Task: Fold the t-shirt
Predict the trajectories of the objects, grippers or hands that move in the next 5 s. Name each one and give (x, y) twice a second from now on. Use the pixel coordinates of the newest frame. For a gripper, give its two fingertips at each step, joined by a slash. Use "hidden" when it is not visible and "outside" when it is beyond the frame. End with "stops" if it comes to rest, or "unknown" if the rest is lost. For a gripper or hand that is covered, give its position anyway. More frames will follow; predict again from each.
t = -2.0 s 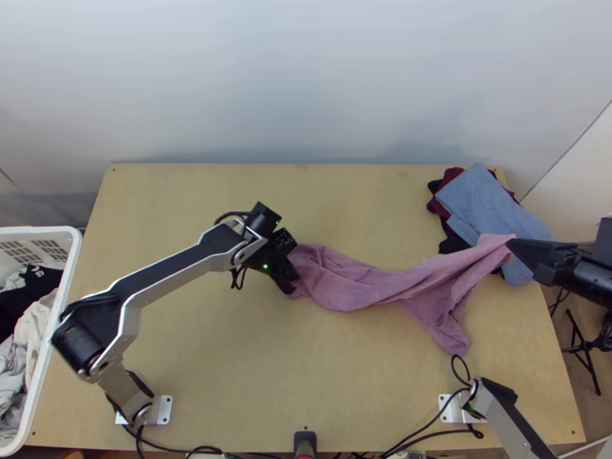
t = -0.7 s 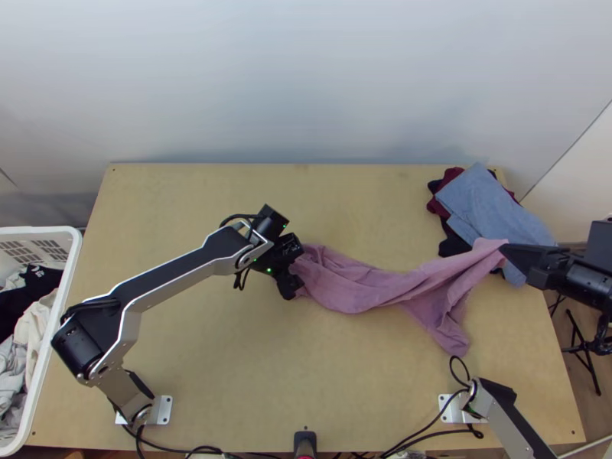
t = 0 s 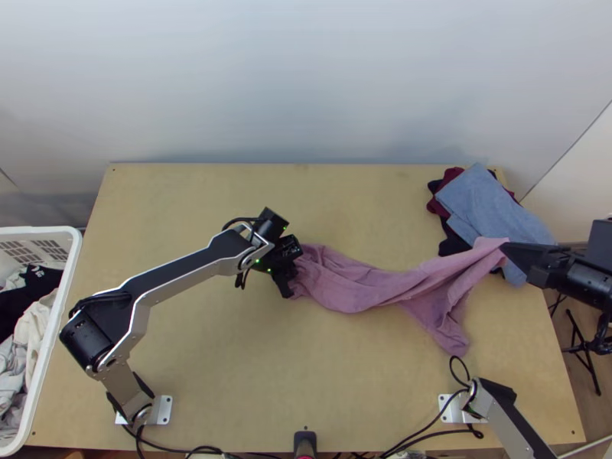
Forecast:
mauve t-shirt: (403, 287) (402, 286) (391, 275) (361, 255) (318, 228) (294, 221) (298, 277) (288, 323) (296, 313) (303, 302) (306, 273)
robot's left gripper: (294, 268)/(297, 276) (293, 266)/(294, 268) (272, 231)/(273, 232) (206, 175)/(208, 176) (153, 146)/(154, 147) (86, 159)/(86, 159) (64, 234)/(64, 234) (72, 293)/(72, 293) (132, 262)/(132, 262) (188, 228)/(188, 228) (195, 187)/(195, 187)
robot's right gripper: (496, 241)/(496, 241) (495, 243)/(495, 243) (495, 243)/(495, 243) (493, 215)/(493, 215) (488, 159)/(488, 159) (512, 148)/(512, 148) (526, 203)/(526, 203) (557, 271)/(557, 271) (487, 248)/(487, 248) (421, 209)/(421, 209) (420, 170)/(420, 170)

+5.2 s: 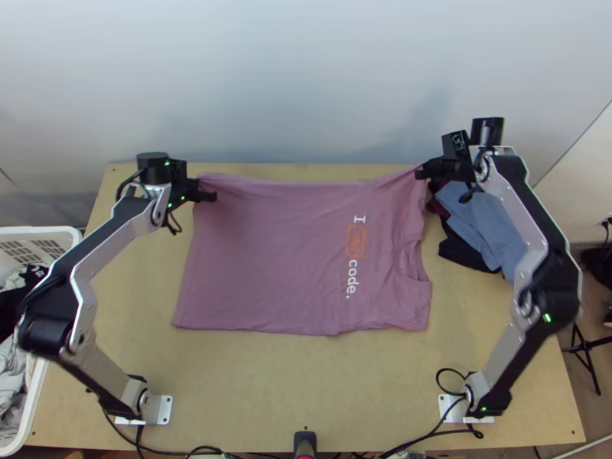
mauve t-shirt: (306, 256) (305, 261) (305, 267) (305, 273) stops
robot's left gripper: (197, 182)/(197, 182) (205, 195)/(205, 195) (204, 212)/(204, 212) (198, 224)/(198, 224) (192, 228)/(192, 228) (197, 235)/(197, 235) (185, 231)/(212, 239) (168, 223)/(197, 233) (190, 253)/(211, 276) (201, 282)/(215, 309) (202, 286)/(215, 311)
robot's right gripper: (421, 165)/(421, 165) (407, 176)/(407, 176) (400, 204)/(400, 204) (411, 222)/(411, 222) (416, 234)/(416, 234) (413, 249)/(413, 249) (406, 251)/(423, 246) (406, 252)/(434, 244) (407, 283)/(435, 270) (406, 326)/(430, 305) (405, 332)/(426, 312)

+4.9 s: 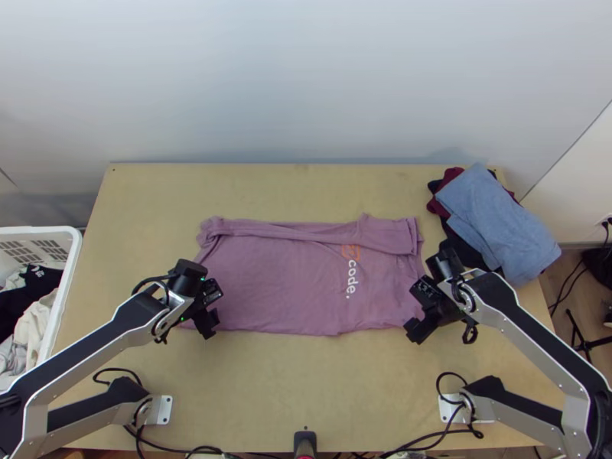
mauve t-shirt: (304, 277) (304, 277) (304, 277) (304, 277) (304, 277) (304, 277) (304, 277) (304, 277) (304, 276) (306, 266) (307, 256)
robot's left gripper: (201, 285)/(215, 311) (200, 295)/(210, 322) (197, 303)/(204, 332) (192, 305)/(199, 334) (191, 308)/(198, 337) (192, 308)/(198, 336) (193, 307)/(200, 331) (197, 315)/(198, 322) (197, 315)/(197, 315) (195, 284)/(195, 284) (199, 261)/(199, 261)
robot's right gripper: (406, 332)/(427, 312) (405, 333)/(425, 313) (404, 333)/(424, 314) (404, 332)/(424, 314) (404, 333)/(424, 315) (404, 325)/(420, 311) (404, 322)/(417, 310) (405, 320)/(412, 313) (408, 316)/(408, 315) (413, 296)/(414, 296) (409, 268)/(409, 268)

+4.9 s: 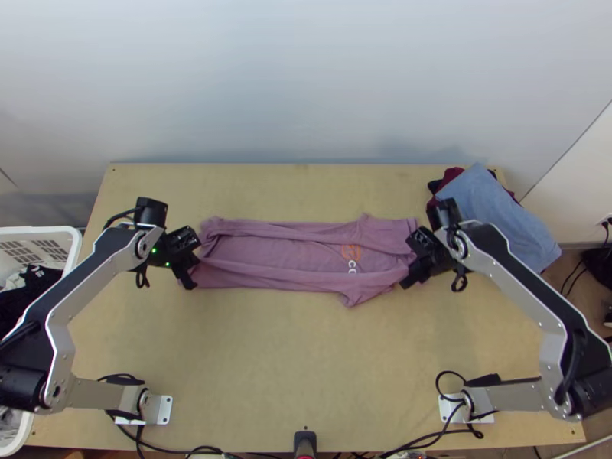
robot's left gripper: (198, 264)/(198, 264) (198, 250)/(198, 250) (200, 242)/(200, 242) (194, 231)/(204, 242) (164, 206)/(186, 225) (110, 205)/(145, 218) (88, 259)/(129, 265) (83, 290)/(125, 293) (115, 294)/(151, 298) (153, 267)/(183, 272) (175, 249)/(201, 251)
robot's right gripper: (410, 274)/(410, 274) (405, 250)/(406, 250) (403, 242)/(403, 242) (399, 243)/(411, 237) (400, 238)/(427, 226) (412, 218)/(445, 210) (413, 221)/(448, 214) (402, 230)/(437, 220) (395, 236)/(423, 222) (375, 241)/(381, 235) (348, 239)/(348, 239)

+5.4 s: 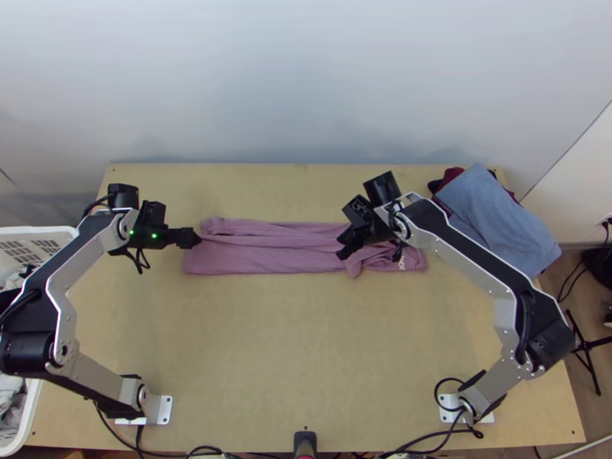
mauve t-shirt: (306, 247) (306, 247) (306, 247) (306, 247) (307, 247) (308, 247) (300, 247) (281, 248) (254, 249) (295, 247) (311, 246)
robot's left gripper: (178, 242)/(202, 242) (184, 242)/(206, 241) (192, 244)/(214, 243) (206, 249)/(226, 247) (216, 251)/(229, 249) (219, 249)/(221, 248) (212, 244)/(213, 243) (178, 247)/(179, 247) (164, 236)/(165, 236) (242, 224)/(244, 223) (312, 226)/(314, 226)
robot's right gripper: (335, 241)/(335, 241) (340, 247)/(340, 247) (343, 246)/(343, 246) (342, 246)/(342, 246) (341, 245)/(341, 245) (340, 245)/(340, 245) (344, 236)/(344, 236) (366, 234)/(366, 234) (370, 242)/(370, 241) (377, 250)/(378, 250) (395, 271)/(396, 270)

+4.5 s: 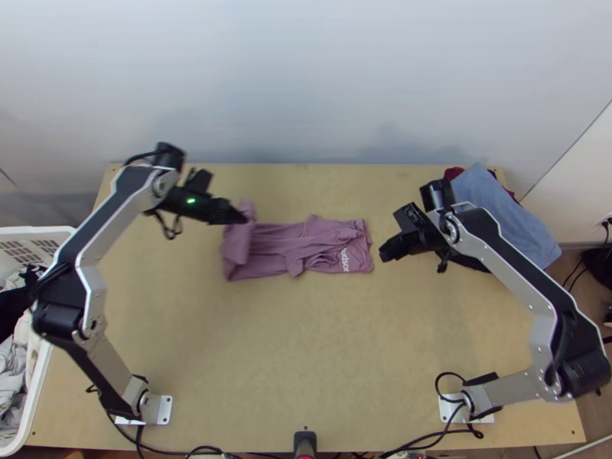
mauve t-shirt: (295, 247) (311, 246) stops
robot's left gripper: (242, 224)/(244, 223) (312, 226)/(314, 226) (329, 223)/(342, 223) (281, 236)/(288, 238) (266, 248)/(270, 251) (263, 255)/(267, 258) (262, 258)/(266, 261) (263, 261)/(267, 264) (261, 255)/(278, 268) (252, 242)/(270, 256) (233, 241)/(252, 254)
robot's right gripper: (377, 250)/(378, 250) (395, 271)/(396, 270) (400, 272)/(401, 272) (385, 262)/(385, 262) (347, 246)/(347, 246) (315, 244)/(315, 244) (316, 256)/(316, 256) (374, 252)/(375, 252) (375, 251)/(398, 243) (364, 247)/(385, 245) (348, 245)/(367, 244)

